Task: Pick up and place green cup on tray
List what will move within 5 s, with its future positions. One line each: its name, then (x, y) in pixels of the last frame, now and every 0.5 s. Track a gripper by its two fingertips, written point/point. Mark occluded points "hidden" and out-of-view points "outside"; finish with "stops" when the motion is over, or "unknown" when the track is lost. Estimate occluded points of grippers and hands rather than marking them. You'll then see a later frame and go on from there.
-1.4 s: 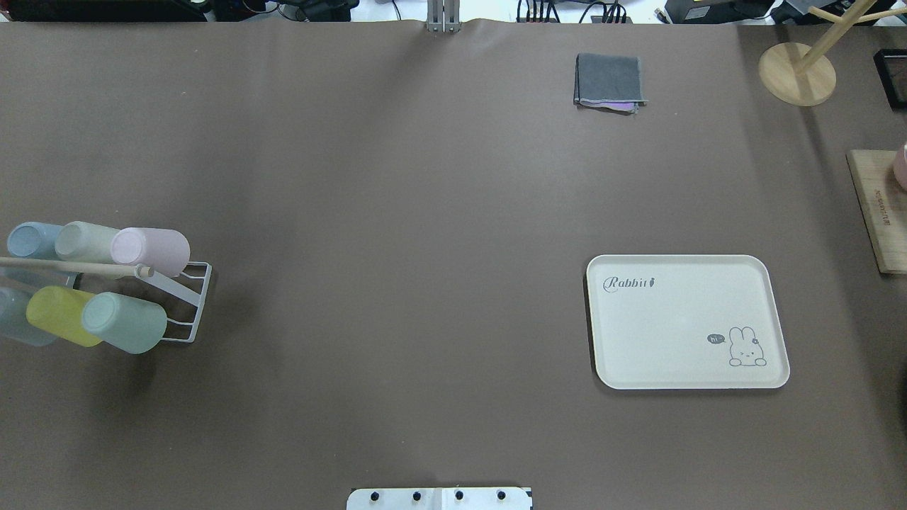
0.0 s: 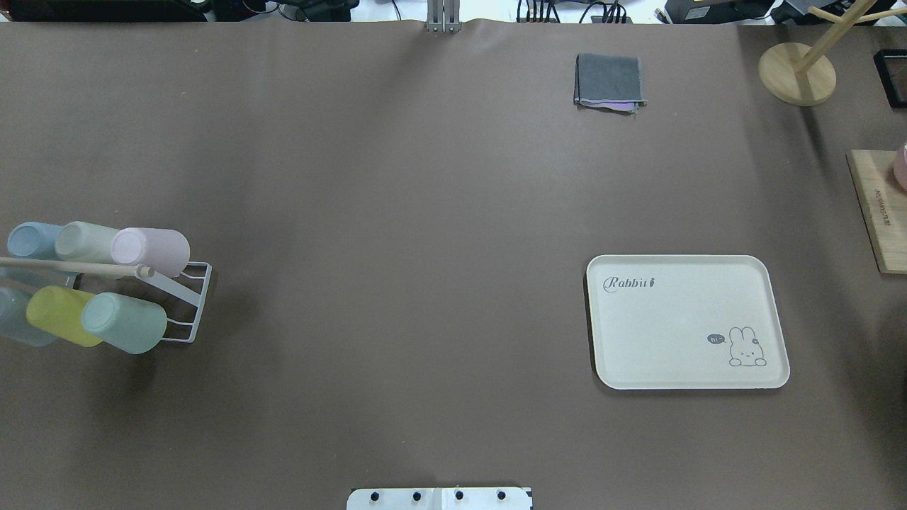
robot's left gripper: outside outside outside outside outside outside outside outside/(9, 182) (7, 228)/(76, 219) (34, 251)/(102, 244) (74, 286)/(141, 288)
robot's right gripper: outside (874, 249)/outside (827, 279)/(885, 282) (799, 290)/(856, 295) (771, 294)/(825, 302) (756, 302)/(804, 307) (757, 309)/(793, 313) (765, 314)/(784, 316) (769, 316)/(785, 318) (770, 316)/(781, 318) (773, 316)/(777, 317)

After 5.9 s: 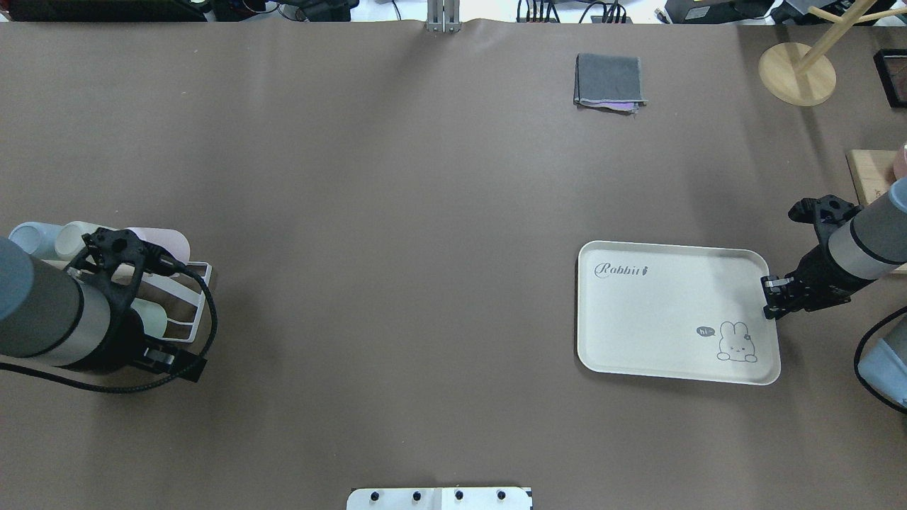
white rabbit tray: (677, 313) (691, 317) (697, 312) (628, 278) (544, 269) (468, 264) (423, 274) (391, 299) (395, 310) stops
robot's left gripper: (136, 365)/(199, 392) (150, 381)/(205, 426) (145, 358)/(176, 416) (147, 363)/(151, 423) (146, 371)/(122, 427) (157, 367)/(116, 417) (152, 342)/(105, 387) (147, 320)/(97, 362) (146, 313)/(95, 353) (154, 306)/(103, 343) (154, 307)/(104, 342)
robot's right gripper: (768, 313)/(771, 313) (784, 311)/(787, 311) (786, 301)/(788, 301) (724, 267)/(726, 267) (636, 265)/(638, 265) (566, 258)/(568, 258) (513, 271)/(516, 271) (482, 293)/(485, 293) (491, 301)/(494, 301) (494, 302)/(496, 302) (484, 299)/(507, 302)

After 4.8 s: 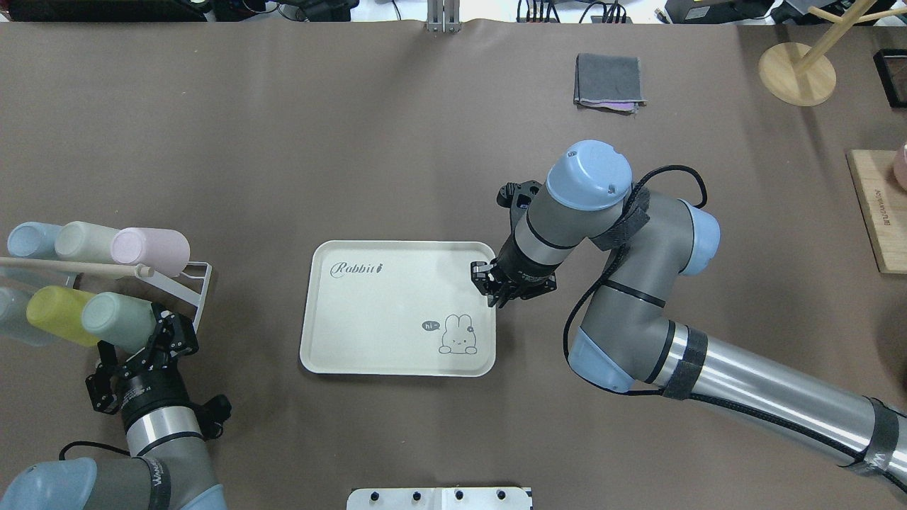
pale green cup: (123, 322) (120, 323) (119, 323) (120, 323) (123, 322) (123, 321) (123, 319) (123, 315) (119, 309) (110, 305) (102, 301)
robot's left gripper: (156, 306)/(106, 342) (152, 307)/(102, 342) (150, 307)/(101, 342) (154, 308)/(104, 341) (158, 306)/(106, 338) (157, 303)/(104, 333) (159, 304)/(109, 332) (157, 301)/(112, 327) (152, 295)/(109, 319) (145, 290)/(102, 315) (139, 286)/(95, 312)
robot's right gripper: (493, 302)/(497, 302) (485, 283)/(525, 288) (560, 233)/(610, 237) (711, 214)/(755, 208) (833, 192)/(883, 183) outside outside outside outside outside outside

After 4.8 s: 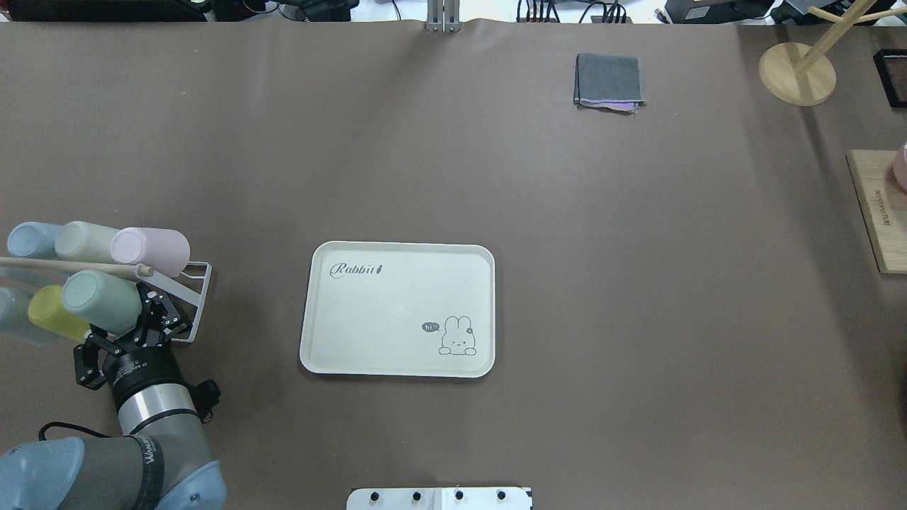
pale green cup: (103, 302) (99, 300) (89, 298) (82, 295) (104, 287) (126, 278) (122, 263) (130, 252) (192, 240) (259, 250) (307, 265)
robot's left gripper: (141, 287)/(97, 313) (140, 286)/(96, 313) (132, 285)/(86, 312) (121, 281)/(74, 309) (136, 273)/(90, 304) (178, 259)/(137, 295) (171, 243)/(132, 280) (188, 227)/(158, 266) (232, 213)/(223, 253) (285, 221)/(294, 257) (307, 233)/(331, 266)

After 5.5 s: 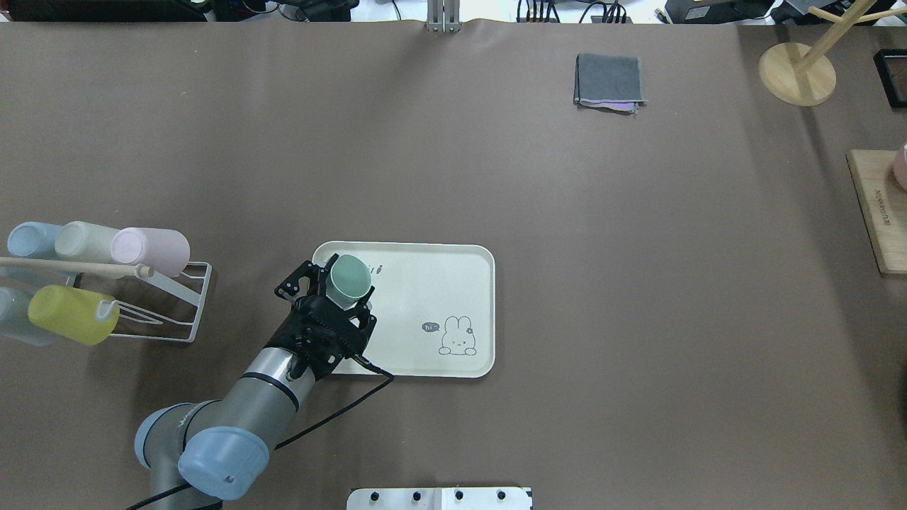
pale green cup: (346, 281) (378, 283) (395, 274) (403, 274) stops
robot's left gripper: (338, 258)/(369, 287) (370, 265)/(404, 290) (385, 255)/(420, 279) (392, 255)/(428, 278) (395, 258)/(431, 281) (397, 258)/(435, 283) (395, 258)/(435, 284) (394, 258)/(435, 285) (390, 255)/(436, 284) (378, 229)/(426, 257) (361, 183)/(410, 208)

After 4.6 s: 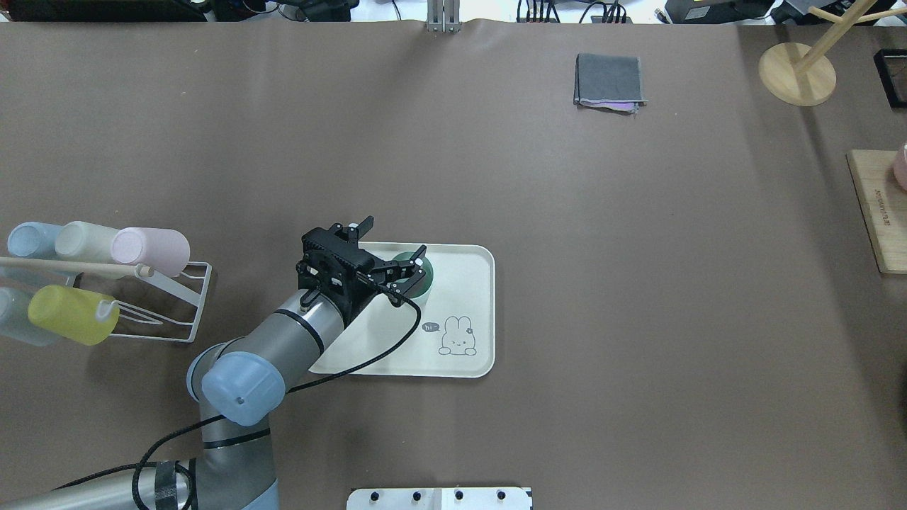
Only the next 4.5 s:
robot's left gripper: (375, 221)/(423, 248) (354, 167)/(405, 192) (288, 92)/(342, 113) (160, 35)/(217, 46) (2, 1)/(68, 15) outside outside outside outside outside

